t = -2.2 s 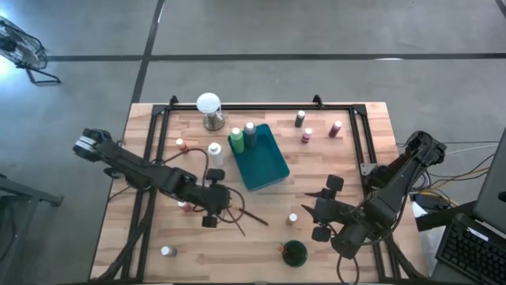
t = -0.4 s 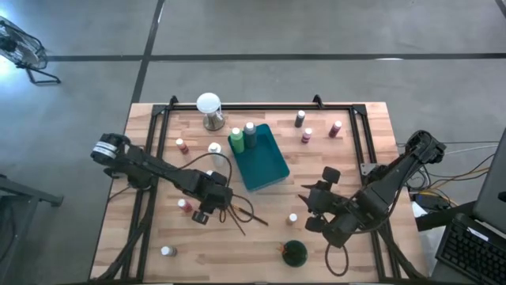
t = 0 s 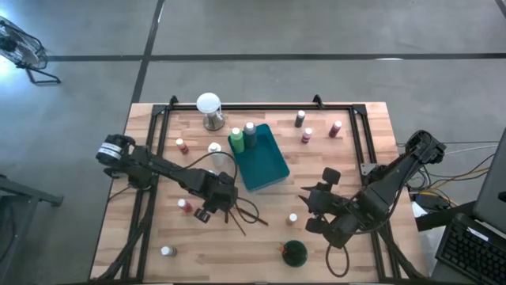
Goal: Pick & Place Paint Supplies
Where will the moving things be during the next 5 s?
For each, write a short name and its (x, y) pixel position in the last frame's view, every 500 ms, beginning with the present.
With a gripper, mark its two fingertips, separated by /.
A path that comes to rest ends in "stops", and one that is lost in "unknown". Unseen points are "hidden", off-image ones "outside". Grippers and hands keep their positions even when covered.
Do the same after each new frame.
robot's left gripper: (222, 201)/(219, 207) (224, 197)/(220, 202) (223, 199)/(219, 204) (228, 202)/(223, 207) (223, 202)/(219, 207) (222, 202)/(218, 206) (224, 200)/(221, 204) (224, 200)/(224, 200) (224, 194)/(224, 194) (231, 195)/(231, 196) (229, 201)/(229, 201)
robot's right gripper: (300, 194)/(302, 188) (299, 196)/(302, 187) (299, 197)/(302, 186) (299, 196)/(302, 188) (299, 195)/(302, 188) (299, 196)/(302, 187) (299, 197)/(302, 186) (299, 197)/(302, 187) (299, 196)/(302, 188) (299, 194)/(303, 184) (279, 212)/(279, 201)

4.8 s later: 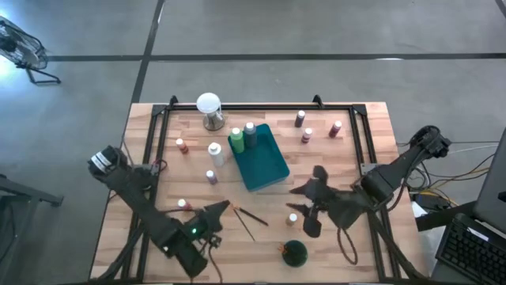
thin paintbrush: (242, 222) (244, 211) (246, 209) (246, 208) (246, 208) (244, 209) (238, 210) (237, 205) (248, 207) (266, 215) (277, 229)
robot's left gripper: (230, 201)/(230, 201) (229, 193)/(229, 193) (230, 189)/(230, 189) (231, 190)/(231, 190) (231, 189)/(231, 189) (233, 186)/(233, 186) (233, 185)/(233, 185) (234, 186)/(234, 186) (231, 186)/(231, 188) (225, 185)/(227, 193) (228, 204)/(228, 214)
robot's right gripper: (288, 202)/(291, 191) (270, 209)/(270, 200) (254, 211)/(252, 202) (247, 205)/(246, 196) (242, 206)/(240, 198) (238, 205)/(237, 199) (236, 199)/(236, 199) (234, 199)/(234, 199) (246, 200)/(246, 200) (272, 210)/(272, 210) (291, 231)/(291, 231)

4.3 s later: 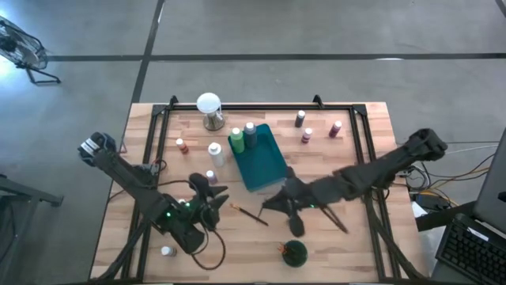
thin paintbrush: (261, 210) (272, 224) (284, 237) (296, 251) (293, 250) stops
robot's left gripper: (228, 187)/(229, 195) (228, 197)/(229, 206) (224, 198)/(223, 208) (224, 196)/(223, 206) (224, 196)/(223, 206) (224, 196)/(223, 206) (224, 196)/(223, 206) (224, 196)/(223, 207) (224, 198)/(224, 208) (224, 200)/(224, 209) (225, 202)/(224, 211)
robot's right gripper: (262, 204)/(262, 204) (283, 224)/(283, 224) (300, 244)/(300, 244) (296, 249)/(296, 249) (295, 248)/(295, 248) (294, 250)/(294, 250) (294, 250)/(294, 250) (294, 252)/(295, 249) (302, 246)/(303, 238) (304, 225)/(307, 215) (307, 211)/(309, 202)

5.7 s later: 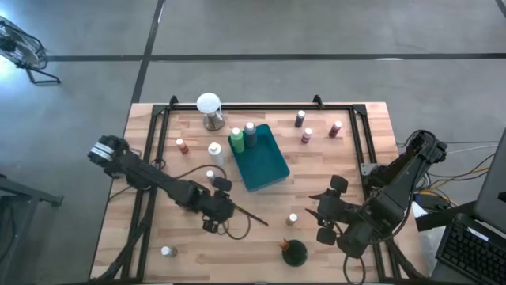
slim black paintbrush: (251, 215) (251, 215) (251, 215) (251, 215) (251, 215) (251, 215) (251, 215) (251, 209) (251, 203) (252, 199) (252, 197)
robot's left gripper: (231, 203)/(229, 211) (231, 200)/(229, 208) (232, 201)/(230, 208) (232, 202)/(229, 210) (230, 208)/(227, 215) (229, 209)/(226, 217) (230, 211)/(228, 217) (228, 210)/(228, 212) (225, 210)/(225, 210) (234, 206)/(234, 206) (245, 202)/(245, 202)
robot's right gripper: (307, 208)/(310, 197) (307, 208)/(310, 196) (307, 205)/(310, 195) (306, 206)/(310, 194) (307, 205)/(310, 195) (307, 205)/(311, 194) (307, 205)/(310, 194) (308, 204)/(310, 195) (308, 203)/(310, 196) (307, 204)/(310, 195) (287, 214)/(289, 202)

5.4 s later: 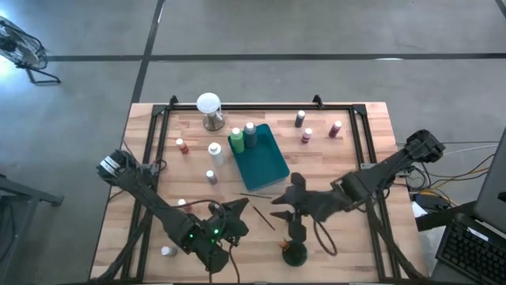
dark-handled paintbrush: (260, 214) (260, 213) (262, 212) (265, 211) (265, 209) (271, 207) (290, 207) (291, 225) (292, 243) (292, 251) (290, 251)
robot's left gripper: (247, 199)/(247, 199) (248, 197)/(248, 197) (249, 196)/(249, 196) (253, 193)/(253, 193) (253, 193)/(253, 193) (255, 195)/(252, 195) (245, 185)/(244, 195) (250, 196)/(250, 208) (250, 194)/(249, 205) (251, 188)/(251, 199) (251, 185)/(252, 197)
robot's right gripper: (272, 214)/(273, 204) (263, 214)/(263, 204) (262, 211)/(261, 202) (257, 211)/(257, 204) (257, 207)/(257, 206) (261, 204)/(261, 203) (291, 203)/(291, 203) (297, 239)/(297, 239) (290, 248)/(290, 247) (288, 253)/(288, 252) (288, 253)/(288, 252)

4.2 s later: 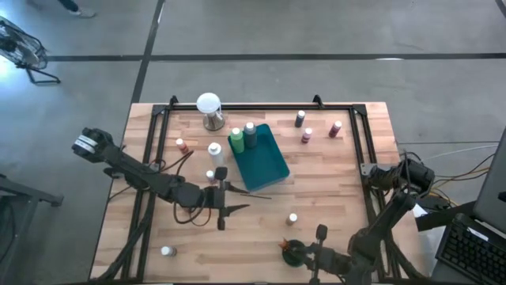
thin paintbrush: (291, 249) (289, 250) (287, 252) (284, 253) (280, 254) stops
dark-handled paintbrush: (293, 250) (291, 251) (289, 251) (286, 252) (281, 254) stops
dark green cup: (295, 253) (293, 255) (291, 256) (288, 257) stops
robot's left gripper: (250, 192)/(250, 204) (251, 185)/(252, 197) (251, 186)/(252, 197) (251, 186)/(252, 197) (249, 187)/(250, 199) (235, 194)/(235, 204) (229, 192)/(227, 202) (232, 191)/(230, 200) (232, 191)/(231, 199) (232, 192)/(232, 196) (231, 196)/(231, 196)
robot's right gripper: (289, 250)/(289, 250) (289, 252)/(289, 251) (286, 251)/(286, 251) (284, 255)/(285, 250) (288, 256)/(289, 247) (305, 237)/(306, 226) (308, 230)/(309, 221) (307, 227)/(308, 215) (307, 224)/(308, 215) stops

